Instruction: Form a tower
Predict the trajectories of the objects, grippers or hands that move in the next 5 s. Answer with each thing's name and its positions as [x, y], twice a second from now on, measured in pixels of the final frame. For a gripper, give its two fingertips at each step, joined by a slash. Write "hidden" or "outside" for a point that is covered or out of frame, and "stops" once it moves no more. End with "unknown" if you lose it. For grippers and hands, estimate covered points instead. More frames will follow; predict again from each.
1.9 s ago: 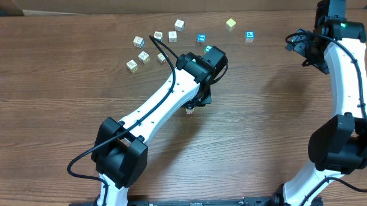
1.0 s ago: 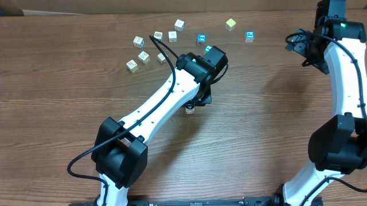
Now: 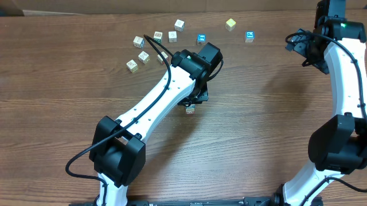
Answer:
robot's left gripper: [185, 101]/[192, 100] [186, 101]/[193, 101] [181, 102]/[202, 101] [180, 98]/[208, 96] [132, 72]/[156, 59] [90, 79]/[110, 61] stops
robot's right gripper: [293, 48]/[319, 64] [293, 48]/[319, 64] [293, 48]/[319, 64] [293, 48]/[319, 64] [293, 48]/[319, 64] [293, 48]/[319, 64] [293, 48]/[319, 64] [293, 48]/[319, 64] [293, 48]/[319, 64] [286, 41]/[302, 51] [210, 56]/[240, 58]

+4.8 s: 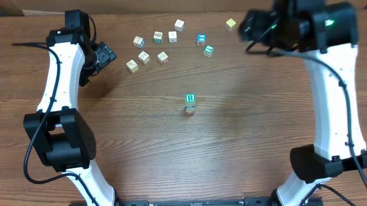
robot's right gripper: [238, 33]/[264, 39] [180, 85]/[210, 82] [179, 99]/[206, 96] [179, 91]/[209, 91] [179, 100]/[206, 99] [184, 104]/[196, 103] [185, 104]/[195, 104] [187, 105]/[194, 104] [178, 106]/[203, 102] [191, 53]/[218, 56] [262, 34]/[286, 47]

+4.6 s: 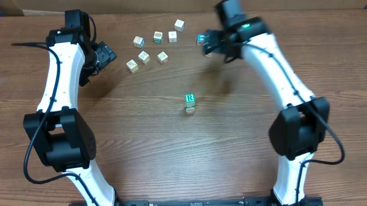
robot's left gripper: [89, 79]/[110, 61] [89, 79]/[110, 61] [89, 79]/[110, 61] [89, 79]/[109, 61] [58, 90]/[75, 67] [49, 54]/[68, 29] [74, 61]/[93, 39] [89, 62]/[111, 50] [99, 110]/[121, 98] [101, 132]/[122, 120] [99, 138]/[120, 125]
robot's right gripper: [209, 45]/[236, 51] [268, 34]/[292, 48] [272, 34]/[296, 48] stops

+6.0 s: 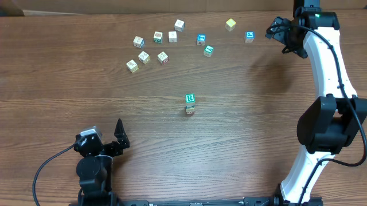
robot's left gripper: [90, 129]/[118, 121] [87, 124]/[116, 118] [94, 120]/[126, 121] stops
robot's right gripper: [272, 34]/[296, 48] [272, 34]/[296, 48] [272, 34]/[296, 48] [272, 34]/[296, 48] [272, 34]/[296, 48] [275, 28]/[300, 43] [289, 19]/[318, 34] [259, 65]/[285, 71] [247, 103]/[270, 108] [246, 118]/[269, 120] [246, 127]/[270, 127]

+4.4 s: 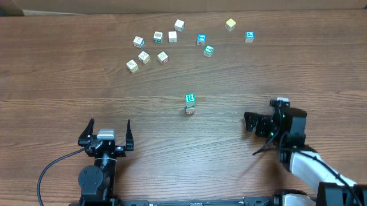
robot's right gripper: [247, 115]/[270, 117] [246, 124]/[269, 125] [246, 129]/[270, 129] [246, 133]/[269, 134] [246, 136]/[270, 137] [253, 121]/[279, 119] [259, 116]/[287, 112] stops

